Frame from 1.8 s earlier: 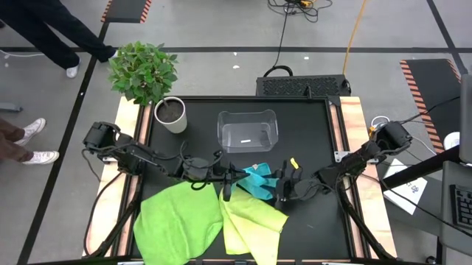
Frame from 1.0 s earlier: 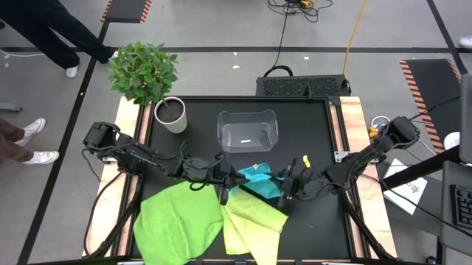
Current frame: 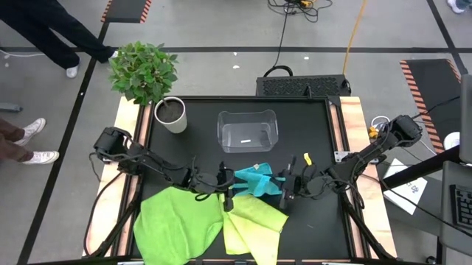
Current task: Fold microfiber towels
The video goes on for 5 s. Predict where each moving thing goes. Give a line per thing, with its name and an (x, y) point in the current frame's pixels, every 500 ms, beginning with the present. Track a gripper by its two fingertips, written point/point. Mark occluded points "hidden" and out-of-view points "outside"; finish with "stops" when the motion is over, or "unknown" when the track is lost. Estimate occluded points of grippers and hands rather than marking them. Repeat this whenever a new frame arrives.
left gripper: (246, 181)/(248, 188) (246, 187)/(248, 192) (245, 189)/(249, 193) (245, 186)/(249, 190) (245, 186)/(249, 190) (246, 189)/(250, 194) (247, 190)/(251, 196) (244, 186)/(251, 192) (244, 182)/(248, 189) (244, 184)/(247, 187) (233, 180)/(235, 183)
right gripper: (268, 175)/(271, 180) (267, 172)/(269, 176) (266, 170)/(267, 174) (265, 171)/(267, 175) (266, 174)/(266, 177) (267, 172)/(267, 175) (265, 169)/(265, 171) (262, 170)/(262, 173) (264, 174)/(264, 176) (264, 175)/(264, 177) (270, 176)/(270, 178)

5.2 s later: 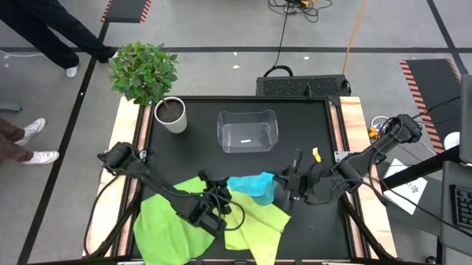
blue microfiber towel: (254, 187) (255, 165) (253, 162) (251, 173) (253, 182) (254, 189) (254, 193) (255, 193) (255, 189) (253, 187) (252, 186)
left gripper: (228, 178)/(229, 180) (219, 157)/(220, 159) (216, 161)/(217, 163) (218, 182)/(219, 184) (221, 194)/(222, 196) (221, 200)/(222, 202) (220, 200)/(221, 208) (221, 188)/(221, 203) (225, 172)/(224, 188) (227, 166)/(224, 181) (228, 166)/(224, 180)
right gripper: (274, 176)/(274, 178) (277, 155)/(277, 157) (278, 155)/(278, 157) (279, 172)/(279, 174) (280, 193)/(280, 196) (280, 205)/(281, 210) (276, 207)/(278, 217) (268, 207)/(271, 220) (262, 205)/(264, 218) (264, 201)/(266, 212) (267, 203)/(268, 212)

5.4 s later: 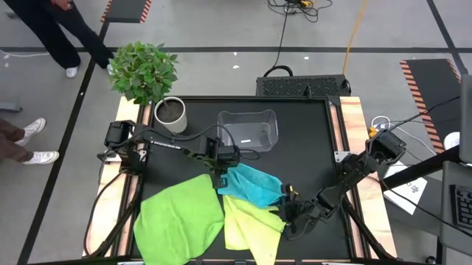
left gripper: (228, 166)/(224, 179) (228, 166)/(225, 179) (229, 166)/(225, 178) (227, 166)/(224, 175) (226, 166)/(224, 171) (226, 166)/(224, 170) stops

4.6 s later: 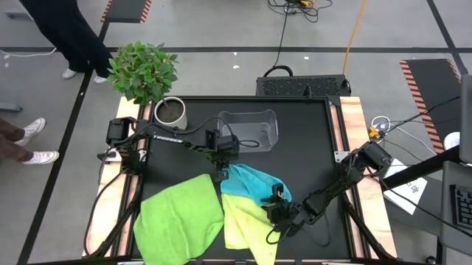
blue microfiber towel: (254, 185) (253, 185) (252, 184) (253, 183) (258, 174) (259, 161) (259, 164) (258, 184) (260, 179) (266, 154) (260, 166)
left gripper: (228, 166)/(226, 169) (228, 165)/(226, 168) (228, 165)/(227, 168) (229, 163)/(227, 166) (234, 150)/(232, 153) (233, 144)/(232, 146) (229, 153)/(227, 156) (226, 175)/(224, 178) (229, 165)/(227, 168) (233, 132)/(231, 135) (227, 158)/(226, 161)
right gripper: (260, 200)/(261, 207) (264, 199)/(265, 202) (274, 186)/(274, 188) (280, 180)/(281, 182) (283, 165)/(283, 167) (286, 157)/(286, 160) (285, 173)/(285, 175) (282, 200)/(282, 202) (288, 186)/(288, 188) (301, 153)/(301, 156) (293, 172)/(293, 174)

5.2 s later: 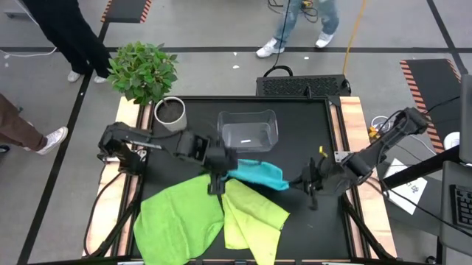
blue microfiber towel: (257, 174) (252, 185) (253, 182) (252, 180) (249, 174) stops
left gripper: (225, 172)/(223, 175) (219, 188)/(218, 191) (222, 167)/(221, 170) (223, 163)/(221, 166) (221, 157)/(217, 166) (221, 170)/(219, 181) (220, 179)/(218, 191) (216, 180)/(215, 193) (212, 176)/(212, 185) stops
right gripper: (288, 183)/(288, 185) (286, 191)/(286, 194) (286, 177)/(286, 179) (285, 168)/(285, 170) (285, 166)/(285, 175) (285, 173)/(285, 182) (284, 178)/(284, 186) (284, 179)/(284, 186) stops

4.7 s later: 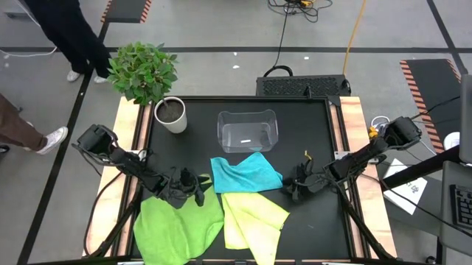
left gripper: (209, 177)/(211, 184) (209, 177)/(210, 184) (212, 180)/(214, 186) (216, 183)/(219, 190) (220, 185)/(223, 192) (221, 184)/(224, 190) (222, 184)/(225, 188) (223, 180)/(225, 183) (222, 170)/(223, 173) (222, 163)/(222, 165) (221, 165)/(221, 167)
right gripper: (282, 180)/(282, 188) (281, 179)/(281, 187) (280, 180)/(280, 187) (279, 182)/(279, 186) (279, 183)/(279, 185) (279, 182)/(279, 184) (280, 180)/(280, 183) (282, 179)/(282, 181) (286, 176)/(286, 179) (290, 175)/(290, 177) (290, 175)/(290, 177)

